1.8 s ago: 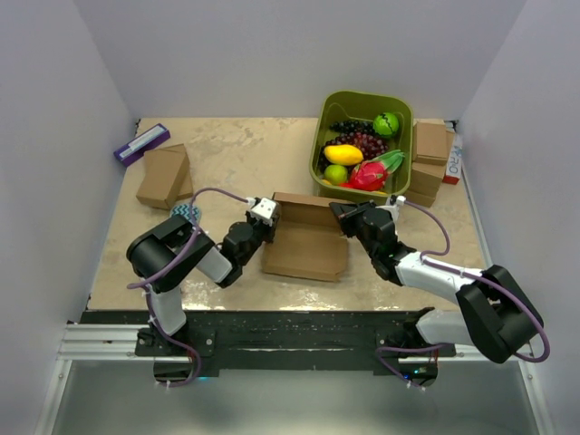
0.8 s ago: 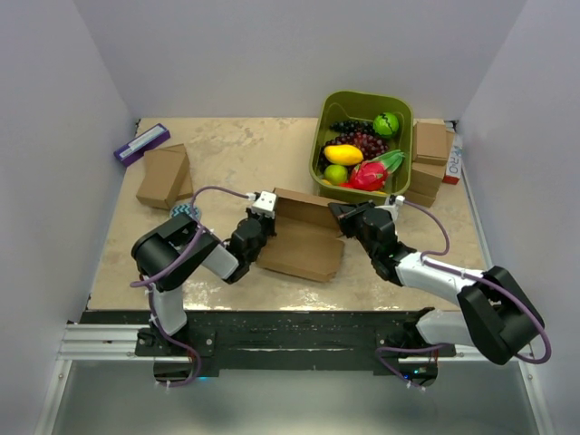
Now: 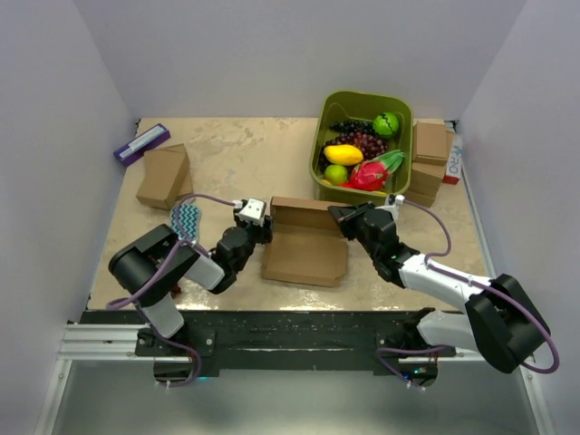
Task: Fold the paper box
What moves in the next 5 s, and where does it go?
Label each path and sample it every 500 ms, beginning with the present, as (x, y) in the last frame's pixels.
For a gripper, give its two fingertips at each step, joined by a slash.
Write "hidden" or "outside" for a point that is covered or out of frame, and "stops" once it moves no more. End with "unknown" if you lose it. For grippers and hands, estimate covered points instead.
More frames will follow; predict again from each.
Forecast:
robot's left gripper: (256, 209)/(272, 214) (245, 207)/(267, 214) (255, 199)/(274, 203) (257, 204)/(275, 207) stops
robot's right gripper: (330, 208)/(330, 208) (330, 209)/(333, 215) (339, 212)/(355, 226) (337, 199)/(359, 207) (330, 207)/(350, 213) (327, 206)/(344, 212) (329, 210)/(336, 216) (331, 212)/(332, 213) (330, 209)/(333, 214) (341, 219)/(350, 227) (339, 240)/(344, 242)

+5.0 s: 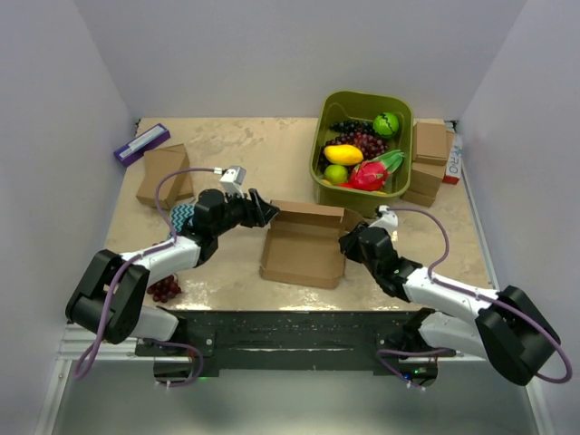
brown paper box with lid: (304, 244) (305, 243) (305, 243) (300, 238) (297, 240) (297, 241) (296, 241) (296, 241) (298, 239) (295, 236) (287, 232)
robot's left gripper: (263, 206)/(277, 208) (263, 205)/(277, 208) (263, 205)/(277, 208) (262, 204)/(276, 207) (260, 202)/(277, 204) (254, 189)/(274, 193) (251, 193)/(271, 198) (253, 200)/(269, 204) (261, 200)/(269, 202) (260, 199)/(268, 201) (247, 180)/(268, 188)
robot's right gripper: (340, 239)/(345, 241) (348, 233)/(349, 233) (339, 228)/(339, 229) (332, 228)/(332, 228) (330, 220)/(344, 223) (342, 210)/(367, 213) (337, 215)/(359, 214) (337, 215)/(356, 214) (335, 216)/(344, 215) (334, 215)/(336, 215) (332, 214)/(334, 214)

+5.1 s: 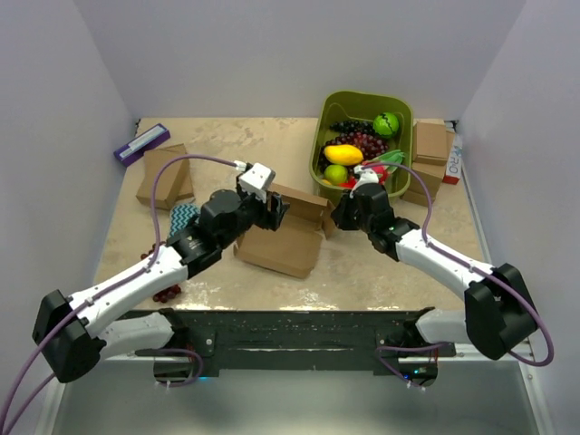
robot's left gripper: (268, 192)/(287, 203) (289, 247)/(300, 254) (299, 256)/(309, 263) (307, 255)/(316, 261) (311, 255)/(320, 261) (311, 256)/(320, 261) (309, 257)/(318, 262) stops
robot's right gripper: (332, 214)/(334, 214) (332, 214)/(333, 214) (329, 209)/(331, 209) (328, 206)/(329, 206) (322, 206)/(323, 206) (309, 212)/(324, 213) (335, 206)/(354, 207) (317, 218)/(333, 214) (306, 215)/(318, 210) (305, 210)/(312, 207) (307, 206)/(313, 204)

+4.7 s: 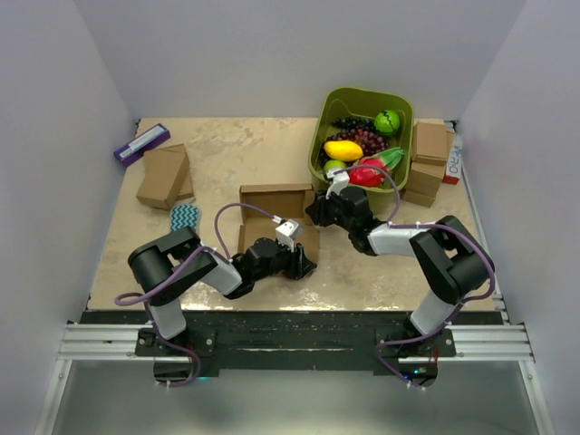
robot's left gripper: (308, 259)/(316, 264) (309, 259)/(316, 264) (309, 258)/(316, 263) (310, 257)/(317, 262) (310, 257)/(317, 261) (288, 255)/(302, 264) (296, 255)/(301, 258) (298, 255)/(302, 257) (298, 254)/(307, 259) (283, 249)/(301, 259) (236, 173)/(262, 181)
robot's right gripper: (307, 208)/(313, 206) (307, 204)/(312, 203) (309, 200)/(311, 200) (310, 198)/(311, 198) (310, 196)/(312, 196) (315, 202)/(317, 202) (318, 201)/(319, 201) (318, 197)/(320, 197) (316, 199)/(323, 198) (314, 202)/(337, 199) (322, 207)/(344, 207)

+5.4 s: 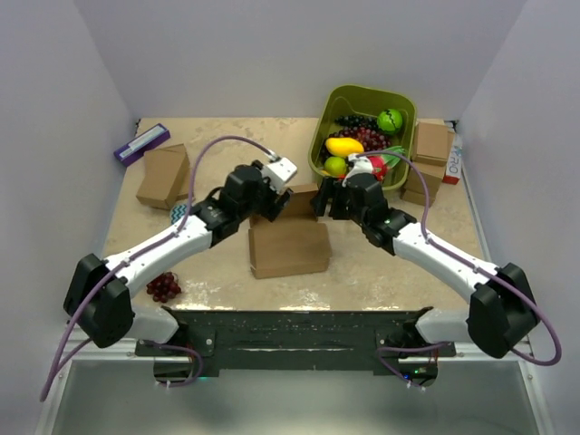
robot's left gripper: (262, 183)/(281, 200) (266, 181)/(283, 200) (268, 188)/(278, 200) (263, 198)/(268, 203) (251, 226)/(255, 230) (258, 241)/(265, 246) (226, 221)/(251, 229) (217, 218)/(243, 225) (213, 216)/(240, 223) (182, 223)/(209, 221) (175, 226)/(194, 226)
robot's right gripper: (312, 201)/(335, 202) (329, 206)/(353, 206) (331, 207)/(355, 207) (337, 212)/(361, 213) (335, 216)/(361, 218) (312, 201)/(337, 202) (300, 203)/(320, 201) (312, 198)/(313, 198) (304, 196)/(312, 187) (294, 165)/(322, 142) (304, 160)/(334, 141)

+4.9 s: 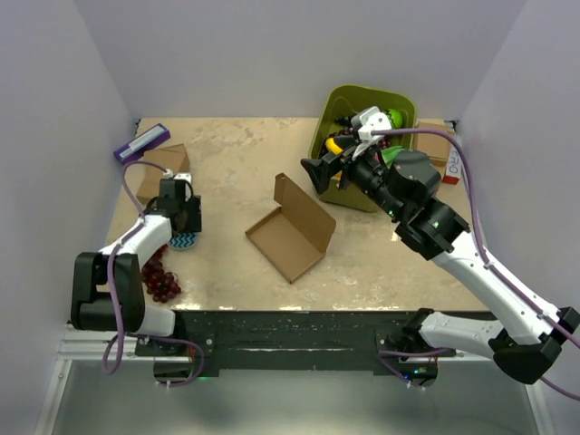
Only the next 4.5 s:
blue zigzag sponge: (184, 226) (187, 225) (191, 223) (194, 219) (194, 217) (221, 211) (253, 218) (277, 235) (282, 239) (279, 240)
robot's left gripper: (174, 226)/(194, 226) (187, 221)/(187, 221) (193, 217)/(193, 217) (187, 224)/(209, 227) (192, 223)/(192, 223) (208, 208)/(208, 208) (250, 231)/(250, 231) (265, 243)/(265, 243) (274, 233)/(274, 245) (264, 194)/(277, 217)
robot's right gripper: (303, 158)/(334, 138) (311, 159)/(341, 141) (312, 160)/(342, 142) (310, 162)/(341, 143) (311, 161)/(342, 141) (312, 160)/(343, 140) (315, 159)/(347, 140) (316, 157)/(348, 140) (317, 156)/(349, 139) (321, 165)/(353, 154)

